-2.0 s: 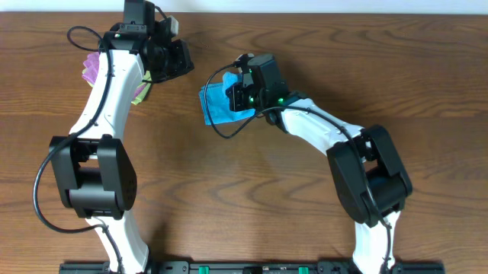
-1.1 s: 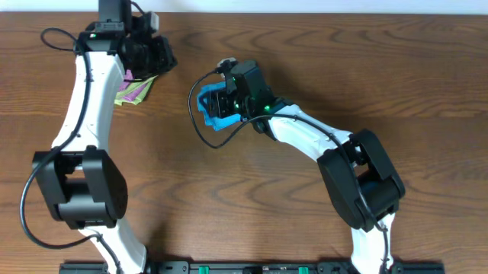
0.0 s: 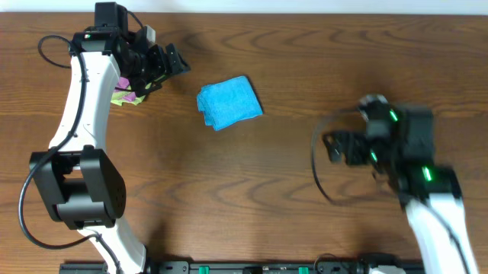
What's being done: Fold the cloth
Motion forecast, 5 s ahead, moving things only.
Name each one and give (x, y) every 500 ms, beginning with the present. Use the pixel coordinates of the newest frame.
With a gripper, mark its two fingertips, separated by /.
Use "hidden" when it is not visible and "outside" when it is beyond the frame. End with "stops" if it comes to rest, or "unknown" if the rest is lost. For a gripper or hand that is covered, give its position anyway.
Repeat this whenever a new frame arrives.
blue cloth: (230, 103) (230, 103) (230, 103) (231, 103) (240, 98) (226, 77) (190, 47) (164, 44) (139, 41) (131, 46) (128, 52)
robot's left gripper: (162, 84)/(189, 68) (176, 106)/(199, 88) (193, 118)/(211, 98) (204, 121)/(222, 100) (224, 110)/(227, 108) (224, 90)/(224, 90) (156, 24)/(156, 23) (124, 18)/(125, 18) (121, 40)/(121, 39) (112, 59)/(113, 59) (102, 66)/(107, 62)
robot's right gripper: (326, 139)/(362, 138) (340, 163)/(376, 164) stops

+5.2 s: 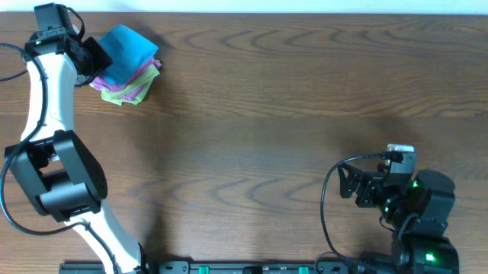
robot's left gripper: (94, 71)/(107, 60) (82, 79)/(109, 57) (76, 80)/(103, 57) (89, 79)/(119, 59) (113, 88)/(143, 69) (100, 98)/(140, 83) (87, 114)/(133, 104) (103, 170)/(147, 168) (123, 196)/(162, 199) (124, 197)/(163, 200) (118, 198)/(158, 198)

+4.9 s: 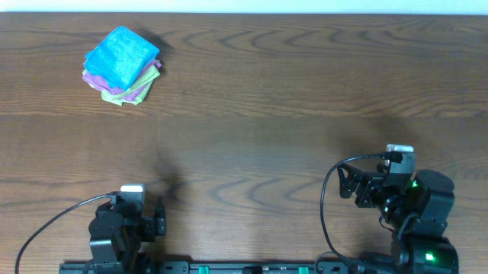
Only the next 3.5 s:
robot's right gripper: (339, 164)/(375, 165) (339, 164)/(375, 165) (339, 169)/(375, 170) (336, 182)/(372, 183) (332, 188)/(370, 184) stops

